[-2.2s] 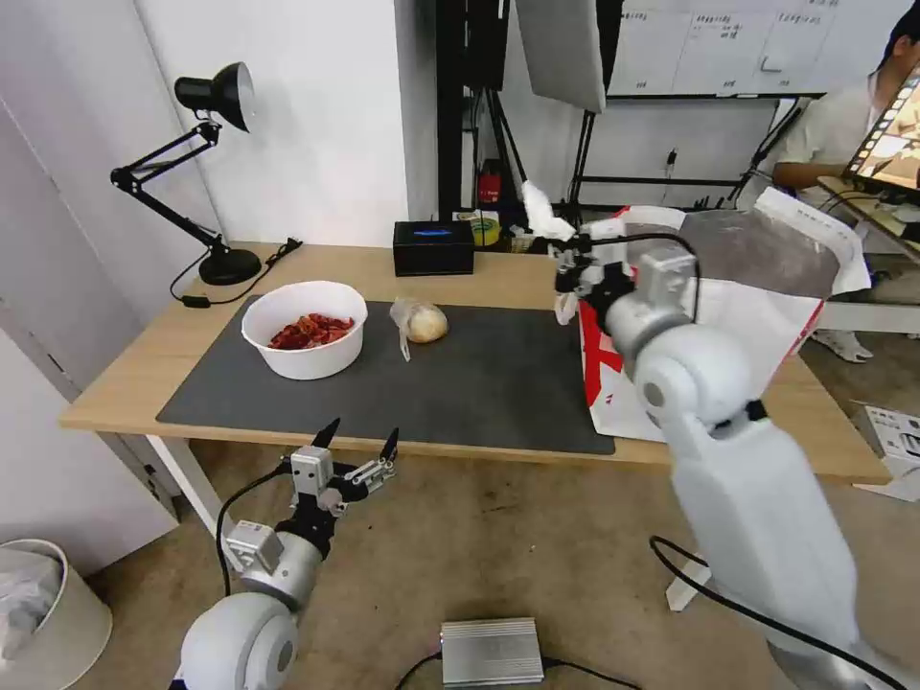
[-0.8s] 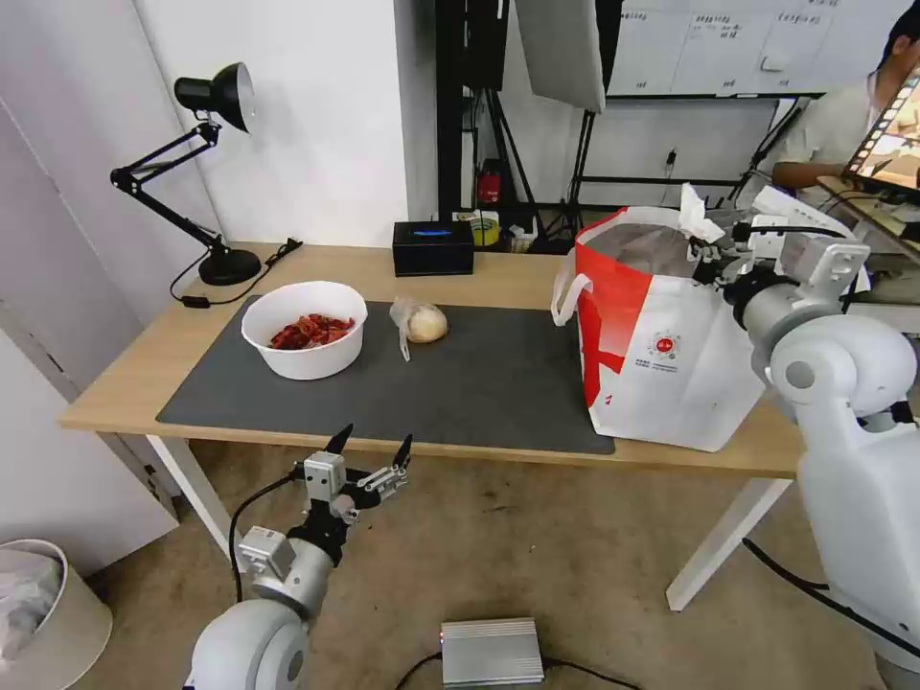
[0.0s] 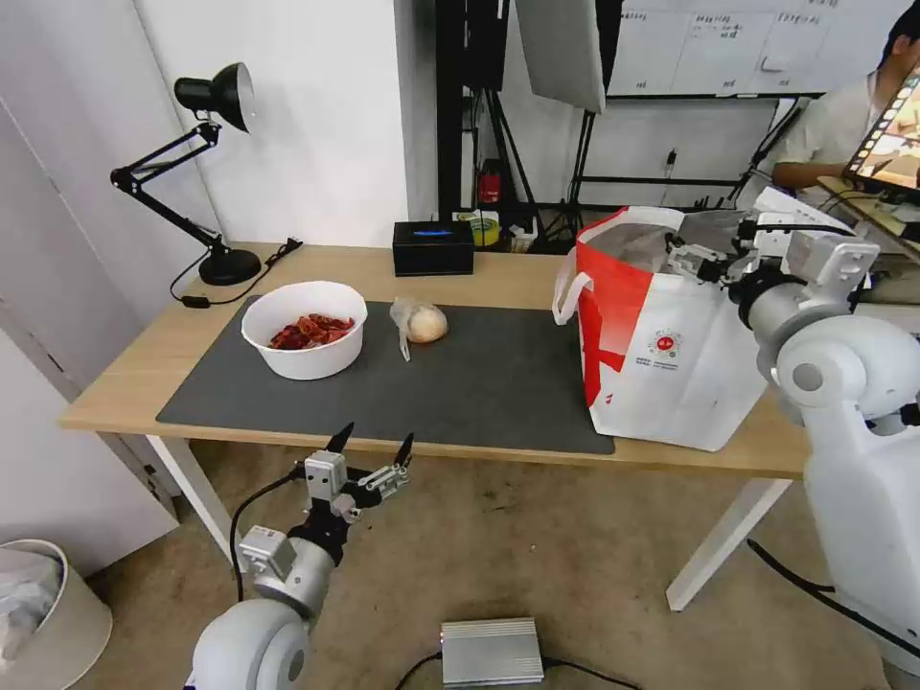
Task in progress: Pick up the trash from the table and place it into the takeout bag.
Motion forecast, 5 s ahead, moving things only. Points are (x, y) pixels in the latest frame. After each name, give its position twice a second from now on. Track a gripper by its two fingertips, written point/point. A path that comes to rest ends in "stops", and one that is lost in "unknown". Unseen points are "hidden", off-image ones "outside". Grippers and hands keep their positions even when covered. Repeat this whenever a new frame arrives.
robot's left gripper: (350, 427)/(412, 436) (345, 424)/(407, 433) (334, 421)/(397, 430) (339, 421)/(402, 430) (334, 421)/(396, 429) (322, 418)/(383, 427) stops
robot's right gripper: (736, 241)/(669, 236) (727, 207)/(657, 201) (627, 225)/(565, 233) (591, 307)/(528, 329) (602, 349)/(540, 369) (612, 388)/(555, 411) (611, 406)/(555, 425) (608, 413)/(552, 432) (594, 415)/(540, 434) (548, 345)/(498, 361) (498, 297)/(451, 307)

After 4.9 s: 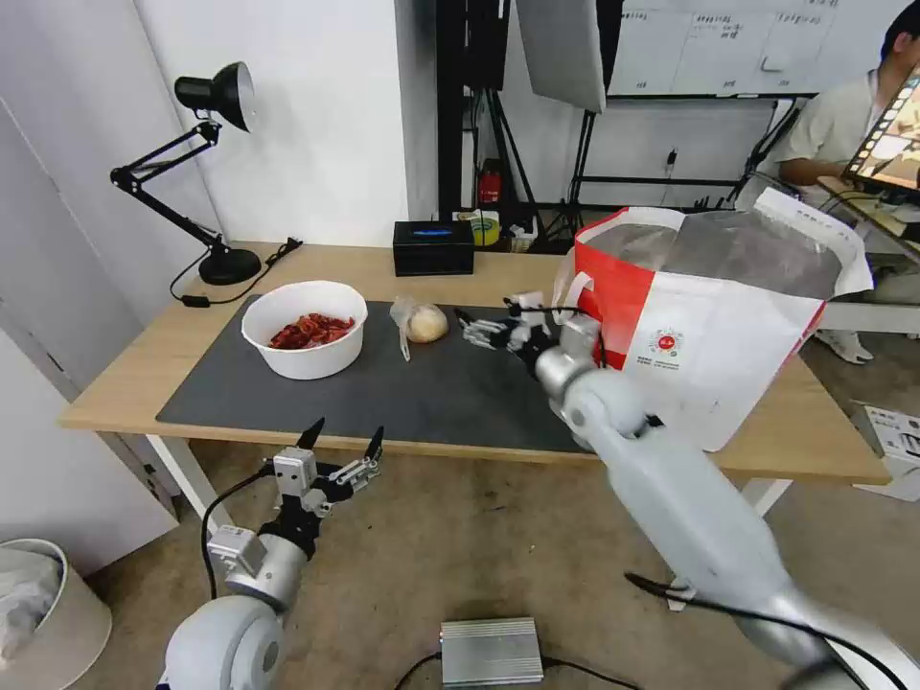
plastic-wrapped bun: (420, 323) (420, 323) (420, 323) (420, 323) (418, 322) (417, 322) (415, 321) (416, 320) (438, 318) (478, 325) (534, 299)
robot's right gripper: (504, 301)/(456, 311) (468, 294)/(423, 301) (447, 301)/(403, 308) (450, 309)/(408, 317) (446, 313)/(406, 324) (448, 318)/(409, 331) (439, 322)/(415, 330) (428, 326)/(425, 327) (453, 321)/(451, 322) (489, 334)/(487, 335) (544, 312)/(542, 312)

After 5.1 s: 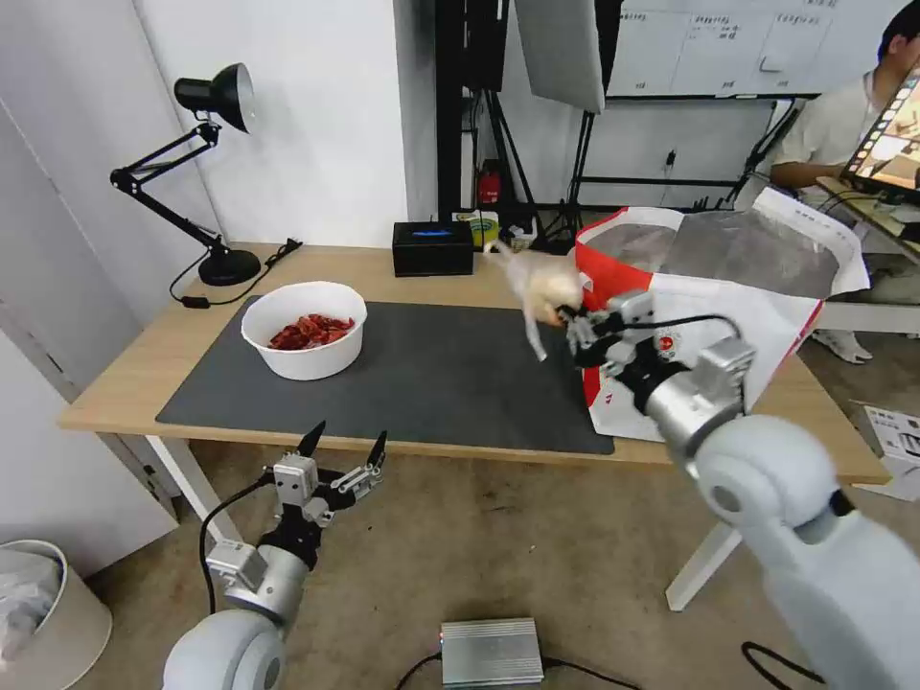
plastic-wrapped bun: (546, 289) (670, 217) (713, 215) (718, 232) (715, 241) (711, 247) hidden hidden hidden hidden hidden
robot's right gripper: (565, 290)/(563, 291) (679, 219)/(676, 219) (729, 227)/(726, 227) (726, 241)/(723, 241) (730, 253)/(727, 253) (745, 248)/(715, 247) (771, 248)/(701, 244) (739, 188)/(671, 191) (622, 256)/(560, 277) (597, 371)/(537, 393) (607, 448)/(544, 461)

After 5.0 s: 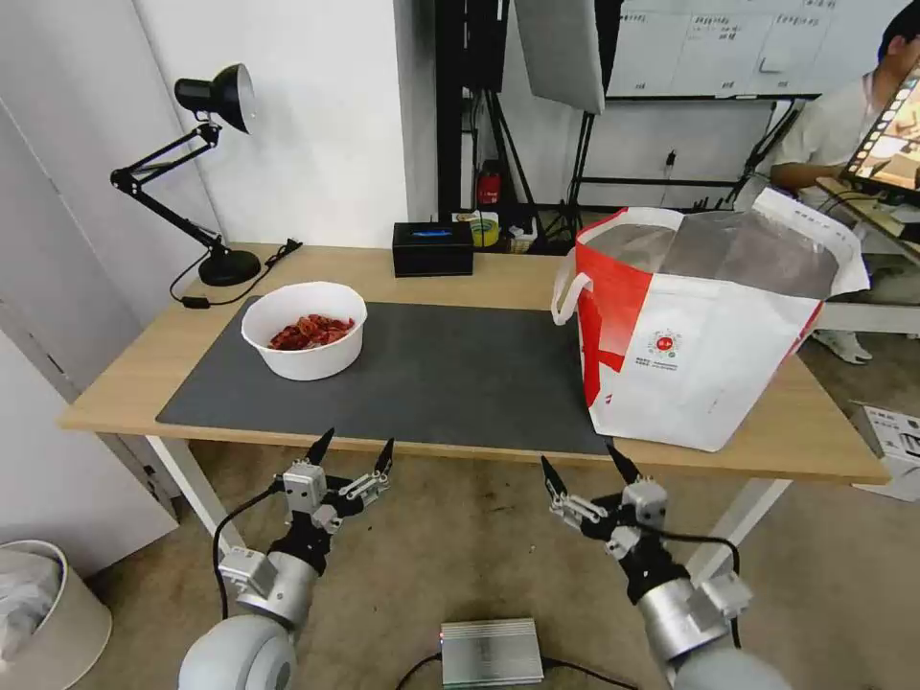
robot's left gripper: (331, 433)/(392, 441) (327, 432)/(389, 441) (323, 432)/(386, 440) (308, 417)/(370, 422) (229, 398)/(292, 391) (214, 341)/(267, 322) (203, 332)/(256, 314) (209, 336)/(261, 319) (214, 342)/(265, 325) (221, 350)/(259, 337) (236, 345)/(245, 342)
robot's right gripper: (607, 448)/(544, 461) (633, 476)/(566, 479) stops

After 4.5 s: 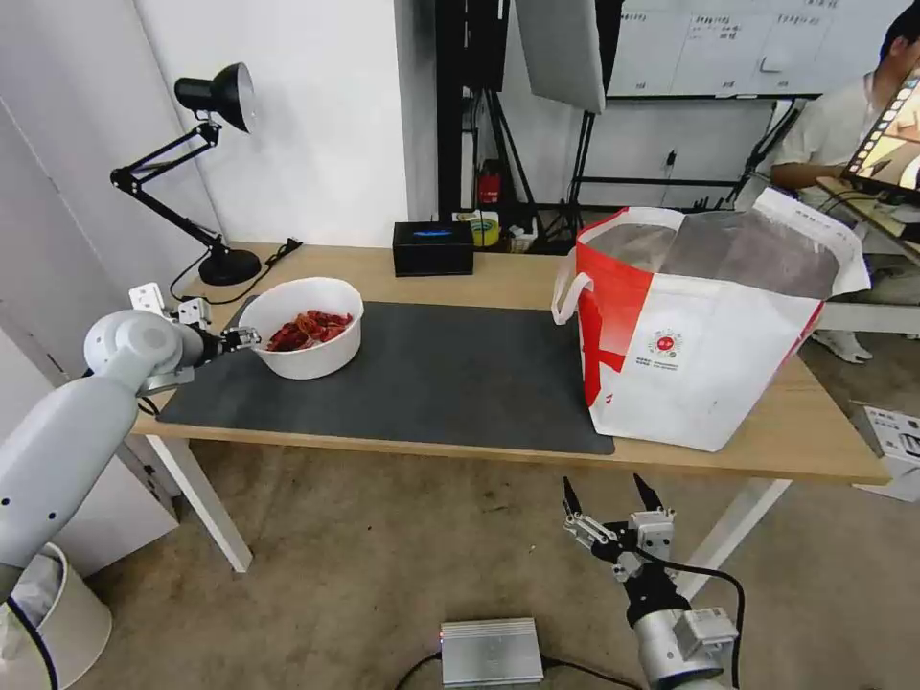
white bowl of crayfish shells: (302, 328) (298, 333) (298, 333) (322, 310) (365, 257) (438, 223) (505, 211) (560, 193) (589, 180) (619, 172) (652, 172)
robot's left gripper: (221, 350)/(259, 337) (236, 345)/(245, 342) (246, 330)/(246, 330) (261, 306)/(262, 306) (298, 258)/(298, 258) (356, 210)/(356, 210) (442, 192)/(442, 191) (486, 175)/(486, 175) (504, 167)/(504, 167) (543, 153)/(543, 153) (576, 170)/(577, 170)

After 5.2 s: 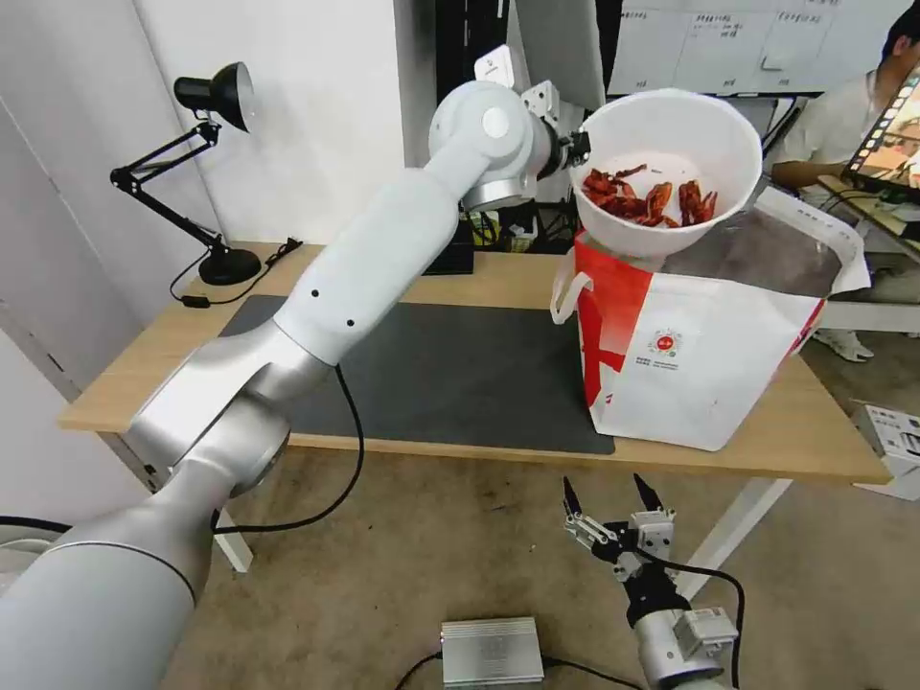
white bowl of crayfish shells: (666, 172) (677, 191) (660, 206) (654, 234) (648, 262) (647, 276) stops
robot's left gripper: (581, 159)/(582, 159) (595, 174)/(595, 174) (583, 184)/(583, 184) (592, 193)/(592, 193) (621, 202)/(637, 202) (561, 184)/(619, 180) (417, 214)/(479, 208) (318, 279)/(376, 275) (276, 327)/(334, 327) (257, 379)/(316, 380) (238, 424)/(297, 424)

